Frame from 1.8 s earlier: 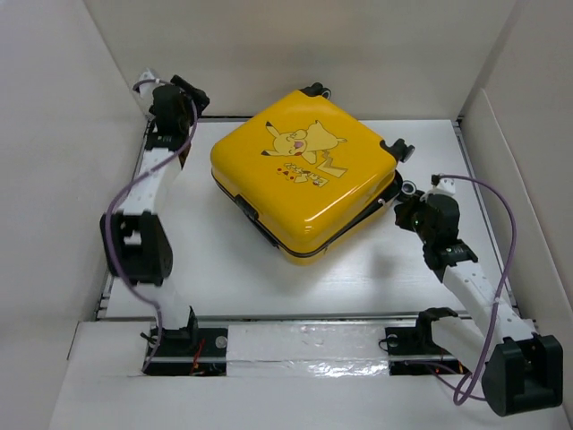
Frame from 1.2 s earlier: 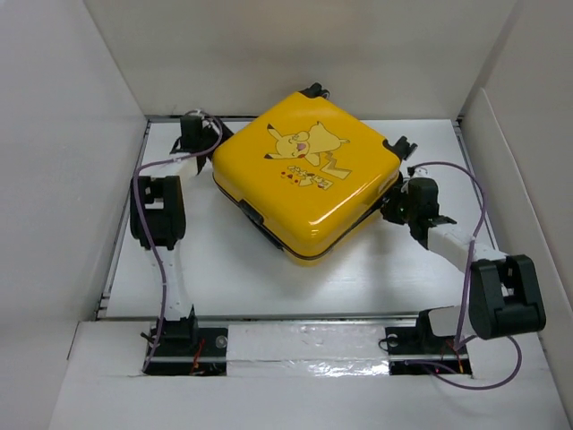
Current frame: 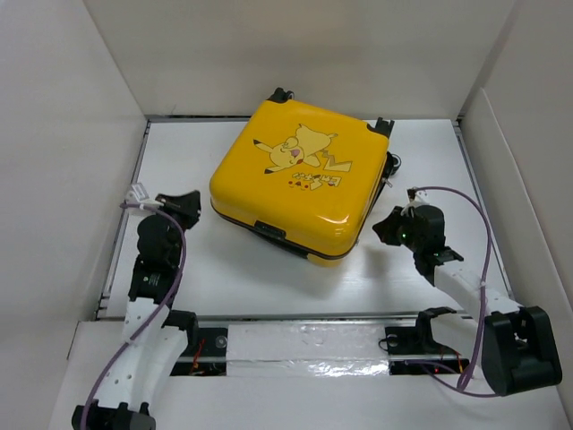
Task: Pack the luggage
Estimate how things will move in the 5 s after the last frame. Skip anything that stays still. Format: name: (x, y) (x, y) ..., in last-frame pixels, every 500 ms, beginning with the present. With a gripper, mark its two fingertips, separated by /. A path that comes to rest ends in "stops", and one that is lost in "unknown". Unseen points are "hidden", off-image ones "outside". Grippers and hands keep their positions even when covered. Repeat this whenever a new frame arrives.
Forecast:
yellow Pikachu suitcase: (302, 177) (302, 177) (303, 177) (305, 175) (305, 175) (305, 175) (305, 175) (305, 175) (307, 173) (310, 170) (309, 168)
robot's left gripper: (194, 191)/(196, 189) (221, 231)/(222, 230) (234, 222)/(235, 221) (239, 201)/(240, 200) (256, 247)/(258, 246) (276, 247)/(286, 246) (282, 247)/(290, 246) (287, 249)/(295, 249) (306, 247)/(314, 248) (314, 242)/(322, 243) (273, 217)/(289, 215)
robot's right gripper: (373, 226)/(373, 226) (362, 230)/(362, 230) (358, 235)/(358, 235) (359, 248)/(363, 247) (355, 249)/(361, 247) (353, 244)/(359, 242) (354, 241)/(358, 239) (355, 239)/(355, 239) (351, 247)/(351, 247) (336, 265)/(336, 265) (313, 252)/(313, 252)

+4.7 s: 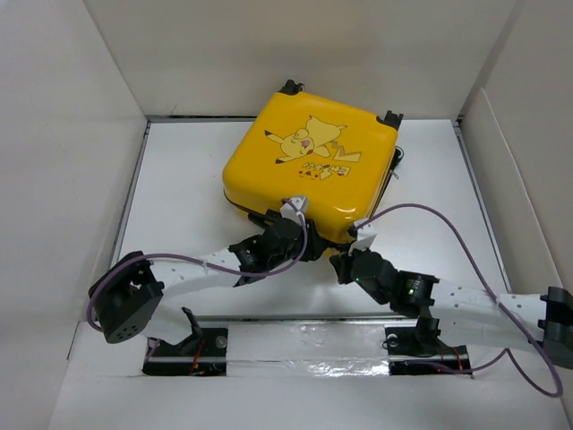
yellow Pikachu suitcase: (312, 169) (307, 168) (307, 168) (319, 170) (341, 179) (358, 186) (354, 185) (330, 177) (319, 174) stops
robot's left gripper: (317, 242)/(325, 243) (233, 178)/(245, 171) (203, 160)/(210, 151) (228, 180)/(235, 171) (272, 218)/(281, 213) (261, 201)/(274, 194) (256, 214)/(274, 206) (247, 224)/(266, 215) (237, 224)/(253, 215) (253, 242)/(257, 240) (260, 241)/(264, 239)
robot's right gripper: (328, 259)/(328, 259) (314, 252)/(314, 252) (317, 254)/(317, 254) (306, 252)/(306, 252) (245, 283)/(245, 283) (373, 205)/(373, 205) (434, 175)/(457, 189) (375, 146)/(393, 150) (361, 134)/(380, 138) (376, 159)/(376, 159) (337, 263)/(337, 263)

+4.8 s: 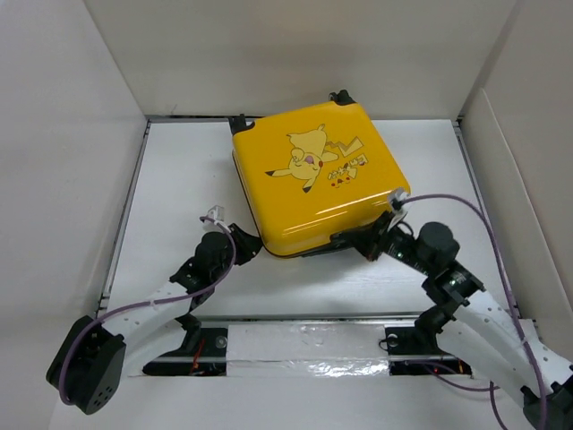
yellow Pikachu suitcase: (320, 176) (323, 175) (327, 175) (327, 175) (325, 173) (324, 171) (326, 169) stops
robot's left gripper: (259, 241)/(263, 239) (263, 239)/(267, 237) (270, 206)/(273, 205) (260, 217)/(264, 215) (258, 236)/(263, 234) (268, 239)/(272, 238) (276, 238)/(280, 237) stops
robot's right gripper: (342, 232)/(342, 232) (339, 258)/(344, 255) (343, 248)/(356, 244) (346, 243)/(356, 240) (340, 238)/(352, 233) (345, 234)/(345, 234) (340, 238)/(340, 238) (279, 271)/(279, 271) (305, 266)/(314, 260) (337, 243)/(348, 239) (326, 241)/(334, 237)

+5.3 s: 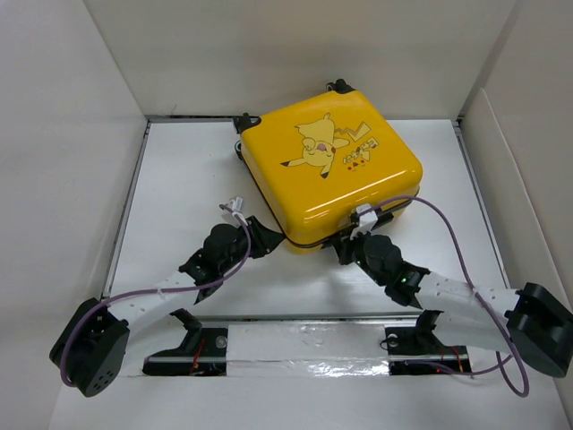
yellow Pikachu suitcase: (328, 167) (329, 167) (332, 167) (333, 173) (334, 179) (335, 183) (327, 181) (308, 175) (302, 173) (306, 176) (341, 178)
robot's left gripper: (279, 236)/(284, 235) (284, 236)/(289, 235) (259, 222)/(281, 214) (220, 146)/(234, 125) (234, 144)/(247, 123) (246, 146)/(254, 131) (246, 143)/(252, 128) (203, 187)/(208, 173) (215, 190)/(224, 177) (218, 195)/(226, 183) (267, 208)/(277, 200)
robot's right gripper: (329, 237)/(329, 237) (303, 254)/(303, 254) (299, 250)/(299, 250) (314, 276)/(314, 276) (314, 277)/(314, 277) (314, 277)/(314, 277) (314, 276)/(314, 276) (347, 261)/(347, 261) (356, 241)/(356, 241) (311, 250)/(311, 250) (286, 253)/(286, 253)

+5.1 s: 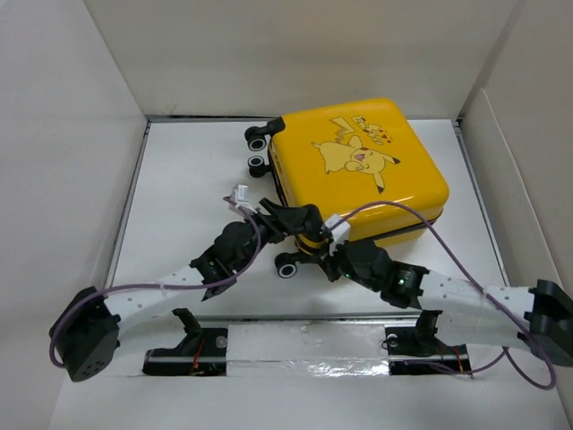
yellow Pikachu suitcase: (353, 178) (364, 177) (364, 178) (365, 179) (366, 179) (367, 180) (355, 183) (326, 174) (310, 165) (314, 165) (318, 161)
robot's left gripper: (294, 215)/(305, 209) (261, 180)/(282, 169) (248, 137)/(264, 129) (257, 139)/(275, 137) (260, 138)/(283, 142) (266, 140)/(280, 143) (262, 151)/(275, 150) (244, 208)/(250, 206) (301, 242)/(304, 243) (337, 237)/(340, 239) (333, 228)/(336, 229)
robot's right gripper: (309, 257)/(309, 257) (318, 253)/(318, 253) (322, 259)/(322, 259) (322, 258)/(322, 258) (322, 259)/(322, 259) (321, 259)/(321, 259) (326, 261)/(326, 261) (343, 249)/(343, 249) (327, 254)/(327, 254) (333, 251)/(333, 251) (332, 234)/(332, 234)

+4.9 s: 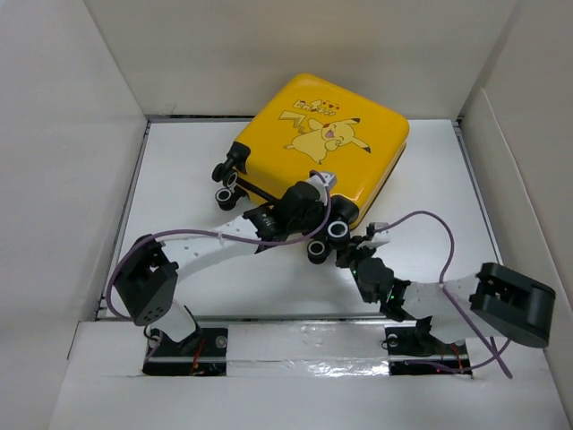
yellow Pikachu suitcase: (315, 159) (324, 165) (337, 159) (343, 154) (343, 154) (343, 154) (344, 154) (346, 150) stops
robot's left gripper: (335, 230)/(338, 231) (346, 228)/(350, 229) (388, 220)/(405, 225) (310, 181)/(331, 182) (245, 198)/(276, 192) (263, 190)/(289, 189) (272, 188)/(291, 187) (306, 245)/(308, 246) (278, 213)/(300, 213) (291, 212)/(317, 214) (299, 208)/(318, 210)
robot's right gripper: (333, 237)/(333, 237) (340, 237)/(340, 237) (345, 230)/(345, 230) (319, 238)/(319, 238) (323, 244)/(340, 238) (341, 229)/(362, 228) (353, 220)/(374, 219) (353, 199)/(371, 196) (366, 210)/(381, 209) (369, 199)/(384, 199) (369, 198)/(371, 198)

